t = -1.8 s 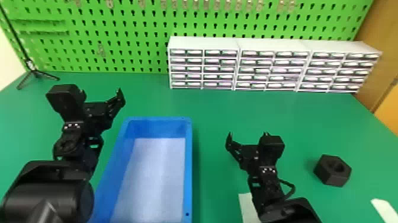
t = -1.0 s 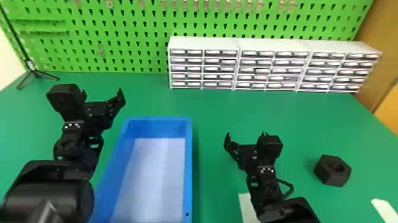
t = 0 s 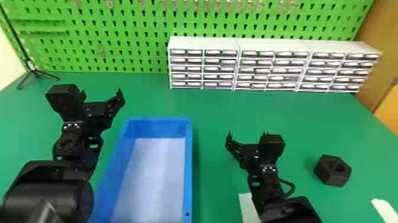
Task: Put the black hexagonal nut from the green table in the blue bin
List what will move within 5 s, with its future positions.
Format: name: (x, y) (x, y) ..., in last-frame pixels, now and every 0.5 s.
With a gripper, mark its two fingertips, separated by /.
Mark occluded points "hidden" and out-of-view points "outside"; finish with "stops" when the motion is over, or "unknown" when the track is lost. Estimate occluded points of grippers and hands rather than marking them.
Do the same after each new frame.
robot's left gripper: (83, 91)/(117, 89) (82, 92)/(116, 90) (81, 92)/(115, 90) (81, 92)/(115, 90) (79, 92)/(114, 90) (77, 91)/(112, 89) (76, 92)/(111, 90) stops
robot's right gripper: (232, 131)/(263, 132) (269, 125)/(302, 128) (305, 123)/(343, 125) (337, 125)/(378, 126) (351, 144)/(393, 143) (352, 152)/(390, 146) (360, 168)/(396, 160) (361, 178)/(394, 168) (364, 179)/(397, 168) (362, 179)/(394, 168) (361, 178)/(393, 167)

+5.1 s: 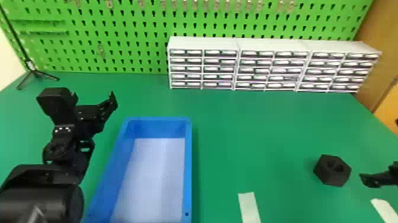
black hexagonal nut: (332, 171) (332, 171) (332, 171) (332, 171) (332, 171) (332, 171) (329, 170) (327, 170) (327, 168) (330, 162) (336, 133)
robot's right gripper: (361, 178)/(393, 167) (349, 176)/(379, 164) (325, 170)/(351, 157) (309, 173)/(332, 159) (306, 177)/(328, 163) (307, 179)/(329, 165) (305, 182)/(327, 168) (306, 180)/(317, 173) (311, 179)/(315, 177) (315, 172)/(319, 170) (323, 140)/(328, 138)

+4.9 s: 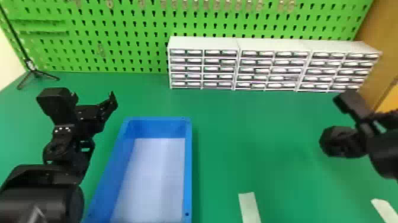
black hexagonal nut: (337, 141) (333, 97) (293, 76) (248, 67) (200, 81) (172, 107) (165, 131) (164, 143) (165, 145) (149, 183) (141, 201)
robot's right gripper: (322, 149)/(327, 146) (317, 105)/(322, 102) (278, 77)/(283, 75) (230, 70)/(234, 67) (179, 93)/(183, 90) (154, 114)/(158, 110) (151, 147)/(154, 142) (152, 158)/(155, 153) (154, 161)/(157, 155) (154, 167)/(162, 147) (155, 169)/(166, 143)

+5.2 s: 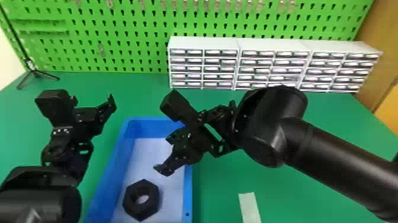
robot's left gripper: (75, 97)/(109, 95) (75, 96)/(109, 94) (76, 96)/(110, 94) (77, 95)/(110, 93) (79, 94)/(113, 92) (83, 94)/(117, 93) (85, 95)/(118, 94) (86, 96)/(119, 94) (88, 94)/(121, 92) (89, 94)/(121, 92) (86, 98)/(119, 97)
robot's right gripper: (155, 169)/(166, 143) (157, 158)/(169, 134) (162, 125)/(177, 105) (189, 95)/(207, 81) (219, 80)/(239, 69) (246, 74)/(268, 68) (259, 79)/(283, 77) (262, 88)/(287, 87) (266, 97)/(292, 97) (266, 100)/(292, 101) (268, 103)/(294, 103)

